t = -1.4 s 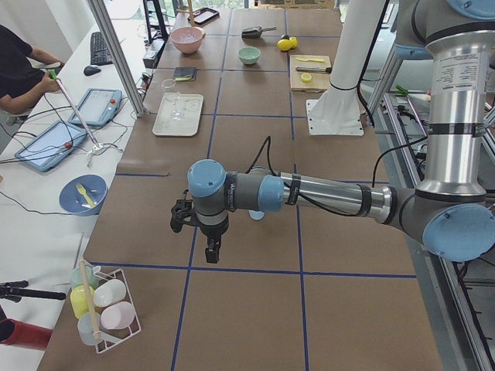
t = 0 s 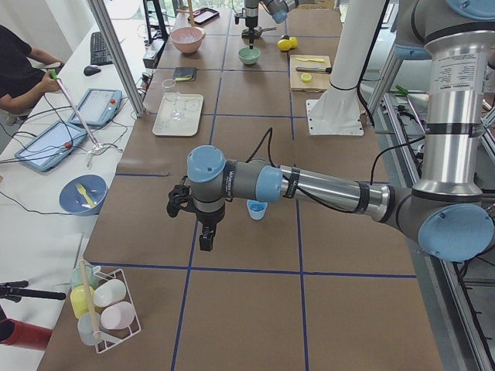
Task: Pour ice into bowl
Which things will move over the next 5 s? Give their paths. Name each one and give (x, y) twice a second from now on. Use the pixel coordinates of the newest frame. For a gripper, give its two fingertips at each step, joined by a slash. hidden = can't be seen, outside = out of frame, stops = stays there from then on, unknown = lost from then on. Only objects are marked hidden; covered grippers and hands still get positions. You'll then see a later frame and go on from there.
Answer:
green bowl: (249, 56) (249, 56) (249, 56) (249, 57) (250, 60) (250, 79) (249, 99) (249, 112) (248, 115) (247, 118) (247, 121)
robot's left gripper: (209, 248)/(216, 222) (209, 247)/(216, 221) (209, 246)/(216, 220) (209, 245)/(216, 219) (208, 244)/(216, 218) (207, 243)/(215, 217) (205, 242)/(214, 217) (205, 242)/(214, 216) (205, 242)/(214, 216) (205, 242)/(214, 216) (210, 227)/(219, 203)
robot's right gripper: (252, 52)/(252, 46) (251, 57)/(251, 51) (251, 59)/(251, 56) (251, 56)/(251, 56) (252, 62)/(252, 61) (257, 86)/(258, 86) (257, 104)/(257, 104) (252, 112)/(253, 112) (252, 117)/(253, 116) (250, 118)/(253, 116) (239, 89)/(248, 86)

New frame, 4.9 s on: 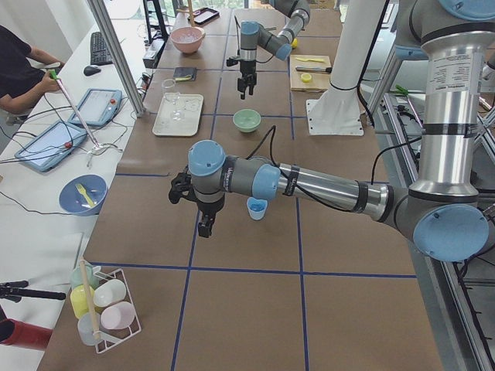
robot's left gripper: (208, 234)/(217, 209) (217, 204)/(225, 182) (243, 200)/(247, 178) (254, 204)/(255, 183) (263, 206)/(261, 186) (269, 206)/(267, 187) (276, 212)/(273, 193) (271, 220)/(268, 201) (266, 221)/(264, 202) (261, 225)/(258, 206) (258, 226)/(255, 207)
robot's right gripper: (244, 103)/(250, 99) (239, 63)/(246, 60) (243, 42)/(247, 38) (245, 35)/(248, 31) stops

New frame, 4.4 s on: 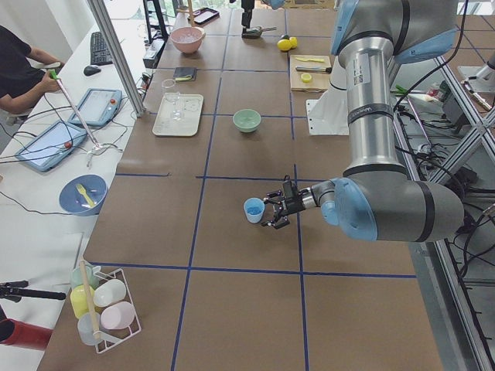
light blue cup: (254, 210) (253, 210) (251, 210) (249, 209) (246, 208) (242, 200) (239, 174) (238, 147) (242, 133) (247, 123) (248, 118)
robot's left gripper: (261, 224)/(258, 206) (258, 226)/(255, 207) (252, 219)/(249, 201) (246, 223)/(243, 205) (244, 224)/(240, 207) (236, 210)/(235, 197) (232, 186)/(233, 173) (230, 151)/(233, 142) (233, 131)/(237, 126) (239, 121)/(244, 120) (241, 115)/(246, 118)

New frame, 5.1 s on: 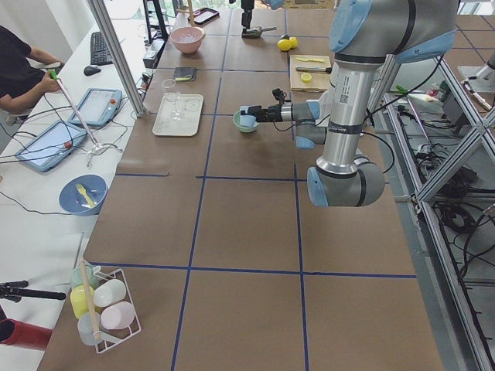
light blue cup: (247, 117) (247, 117) (247, 117) (246, 117) (245, 116) (243, 116) (241, 117) (241, 122) (241, 139) (242, 156) (242, 173)
robot's left gripper: (241, 114)/(245, 119) (241, 113)/(245, 121) (241, 113)/(246, 123) (240, 109)/(243, 122) (239, 109)/(241, 122) (238, 109)/(241, 122) (234, 109)/(239, 119) (233, 121)/(237, 121) (232, 134)/(235, 128) (233, 157)/(237, 149) (234, 176)/(238, 169)

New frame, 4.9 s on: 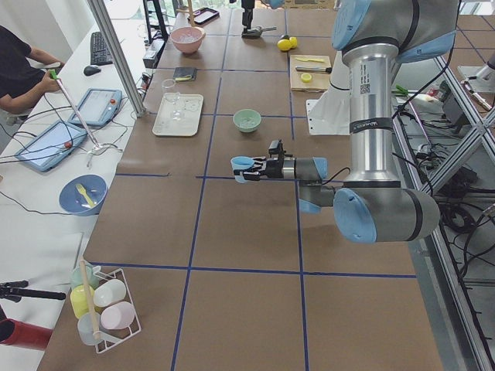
light blue cup: (242, 169) (243, 185) (242, 192) (241, 198) (241, 203) (241, 205) (241, 207) (241, 209) (242, 210) stops
robot's left gripper: (234, 172)/(238, 165) (235, 191)/(239, 180) (234, 210)/(237, 196) (234, 210)/(236, 196) (234, 212)/(236, 199) (234, 215)/(236, 202) (234, 215)/(236, 202) (234, 217)/(236, 204) (234, 218)/(237, 204) (236, 221)/(240, 204) (241, 221)/(246, 203)

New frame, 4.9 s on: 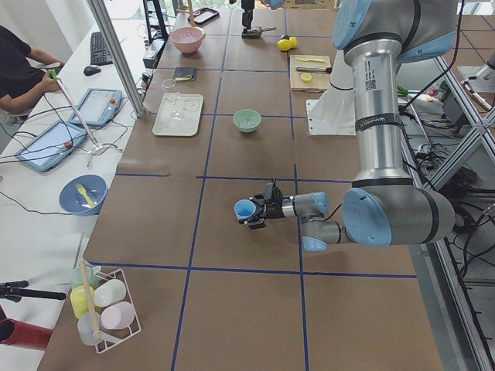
green bowl: (247, 121) (247, 121) (247, 121) (247, 121) (247, 121) (247, 121) (247, 121) (247, 121) (247, 121) (246, 110) (244, 96)
robot's left gripper: (239, 221)/(244, 203) (248, 222)/(254, 205) (258, 229)/(266, 212) (265, 238)/(276, 222) (244, 242)/(257, 225) (228, 236)/(239, 217) (218, 234)/(228, 213) stops
robot's right gripper: (246, 37)/(250, 34) (246, 37)/(250, 34) (246, 37)/(250, 33) (247, 38)/(251, 35) (249, 58)/(253, 54) (256, 88)/(261, 84) (251, 108)/(258, 103) (248, 116)/(255, 110) (248, 119)/(254, 113) (250, 118)/(252, 116) (247, 105)/(248, 105)

